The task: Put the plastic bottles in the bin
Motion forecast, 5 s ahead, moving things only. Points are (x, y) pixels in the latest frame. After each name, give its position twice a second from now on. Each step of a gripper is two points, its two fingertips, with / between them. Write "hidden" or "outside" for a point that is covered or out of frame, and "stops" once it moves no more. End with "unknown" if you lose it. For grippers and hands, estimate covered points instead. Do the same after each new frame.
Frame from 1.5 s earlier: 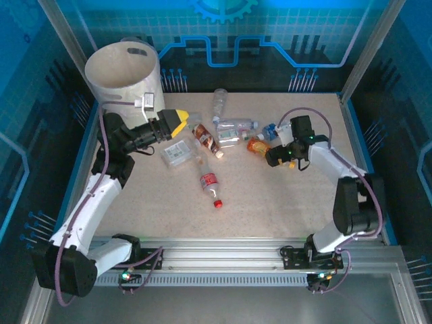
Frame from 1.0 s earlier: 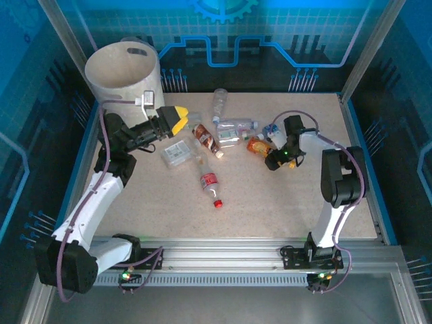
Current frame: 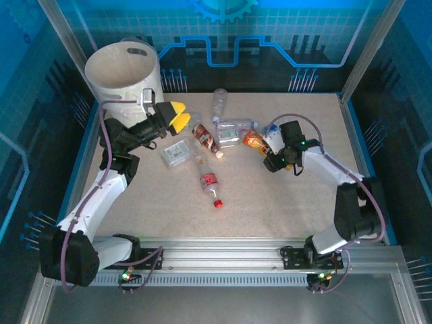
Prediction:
orange juice bottle: (266, 149) (249, 147) (232, 145) (215, 142) (205, 145) (205, 140) (203, 138) (163, 80) (134, 55) (127, 53) hidden
robot's left gripper: (189, 114)/(184, 106) (190, 115)/(184, 106) (188, 123)/(191, 113) (200, 131)/(208, 127) (207, 130)/(213, 128) (208, 125)/(212, 122) (203, 123)/(207, 119) (154, 64)/(163, 60) (116, 41)/(128, 36) (108, 40)/(120, 34) (113, 47)/(133, 36)
robot's right gripper: (269, 163)/(279, 156) (254, 162)/(265, 156) (237, 164)/(247, 160) (208, 160)/(217, 158) (199, 163)/(207, 162) (205, 163)/(219, 158) (227, 159)/(245, 150) (241, 150)/(262, 144) (252, 153)/(274, 149) (258, 155)/(280, 152) (259, 155)/(280, 152)

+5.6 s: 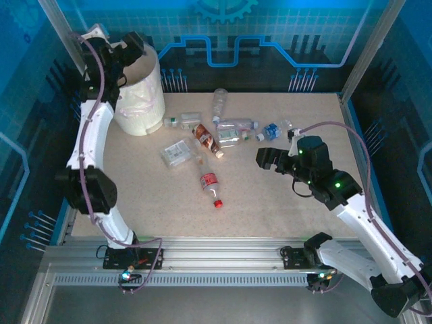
blue-label water bottle: (275, 130) (275, 130) (275, 130) (275, 130) (275, 134) (276, 139) (275, 146) (263, 154) (245, 154) (237, 151) (225, 144)
robot's left gripper: (114, 52)/(133, 37) (124, 98)/(141, 85) (123, 131)/(142, 119) (125, 142)/(145, 130) (137, 144)/(154, 134) (150, 145)/(166, 137) (179, 147)/(197, 144) (221, 153)/(234, 161) (243, 152)/(252, 160) (249, 153)/(255, 158) (232, 143)/(242, 150)
robot's right gripper: (260, 152)/(283, 155) (274, 142)/(295, 152) (282, 130)/(298, 145) (279, 117)/(292, 134) (280, 123)/(290, 136) (281, 131)/(290, 142) (279, 127)/(290, 134) (262, 134)/(273, 136) (239, 134)/(250, 133) (237, 130)/(249, 131) (236, 131)/(252, 130)

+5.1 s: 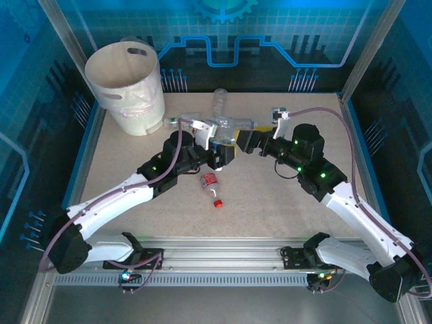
blue-label water bottle: (222, 142) (177, 114) (142, 79) (120, 47) (109, 55) (111, 74) hidden hidden hidden hidden hidden
robot's left gripper: (224, 140)/(236, 147) (175, 119)/(192, 121) (139, 82)/(157, 81) (111, 41)/(130, 37) (96, 54)/(112, 52) (85, 51)/(112, 50) (105, 69)/(132, 63) (163, 108)/(186, 119) (174, 139)/(189, 154) (174, 141)/(185, 157) (173, 147)/(184, 162)
robot's right gripper: (237, 131)/(254, 129) (247, 129)/(267, 129) (247, 132)/(268, 133) (250, 134)/(272, 136) (261, 135)/(283, 138) (267, 133)/(289, 140) (265, 136)/(287, 142) (263, 138)/(284, 143) (265, 139)/(287, 145) (268, 138)/(291, 144) (269, 138)/(292, 144)

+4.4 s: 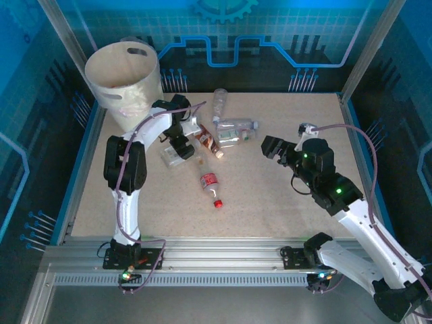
square clear bottle with white label: (180, 152) (178, 148) (176, 145) (177, 129) (182, 95) (182, 67) (163, 67) (144, 66) (133, 68) (135, 73) (138, 78)
robot's left gripper: (174, 140)/(186, 156) (173, 145)/(184, 161) (173, 146)/(183, 159) (174, 128)/(187, 140) (184, 104)/(199, 112) (170, 63)/(187, 63) (117, 38)/(135, 31) (112, 51)/(133, 42) (104, 54)/(126, 42) (107, 57)/(130, 44) (147, 97)/(171, 87)
robot's right gripper: (268, 138)/(290, 144) (269, 138)/(292, 144) (266, 140)/(289, 145) (254, 145)/(275, 144) (253, 145)/(275, 144) (254, 144)/(275, 144) (254, 144)/(275, 144) (253, 145)/(275, 144) (253, 145)/(275, 144) (254, 144)/(275, 144) (255, 149)/(276, 151)

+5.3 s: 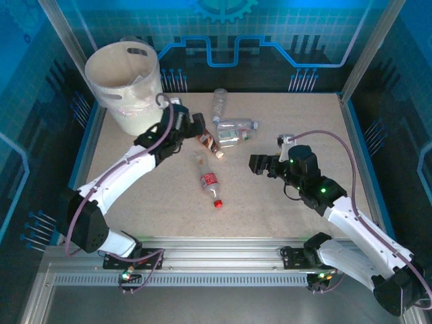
red-label cola bottle: (208, 178) (208, 178) (208, 178) (206, 179) (204, 173) (200, 158) (185, 126) (154, 74) (126, 49) (116, 61) (110, 67)
robot's left gripper: (173, 125)/(197, 119) (187, 159)/(210, 154) (191, 167)/(208, 161) (191, 166)/(203, 161) (193, 164)/(204, 160) (195, 139)/(206, 137) (179, 104)/(192, 104) (134, 40)/(151, 40) (100, 15)/(117, 13) (87, 29)/(102, 26) (91, 56)/(108, 50)
robot's right gripper: (253, 156)/(275, 155) (253, 156)/(276, 155) (255, 158)/(278, 156) (254, 159)/(277, 156) (242, 163)/(264, 156) (232, 162)/(253, 152) (224, 160)/(245, 149) stops

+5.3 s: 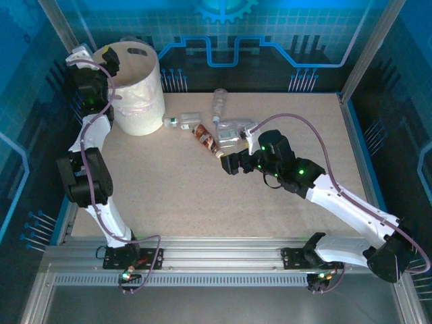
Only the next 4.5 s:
brown coffee bottle: (207, 140) (207, 140) (207, 140) (206, 140) (206, 141) (206, 142) (205, 142) (203, 139) (199, 131) (187, 104)
robot's left gripper: (86, 55)/(105, 48) (86, 62)/(108, 48) (117, 75)/(138, 59) (174, 116)/(196, 106) (184, 141)/(203, 132) (192, 138)/(207, 130) (194, 139)/(205, 133) (194, 141)/(204, 136) (190, 125)/(201, 120) (182, 100)/(193, 96)
robot's right gripper: (224, 157)/(246, 146) (223, 156)/(245, 147) (224, 157)/(246, 148) (231, 156)/(254, 148) (237, 160)/(259, 154) (241, 163)/(264, 157) (245, 164)/(268, 158) (242, 165)/(264, 159) (238, 163)/(260, 157) (235, 156)/(256, 149)

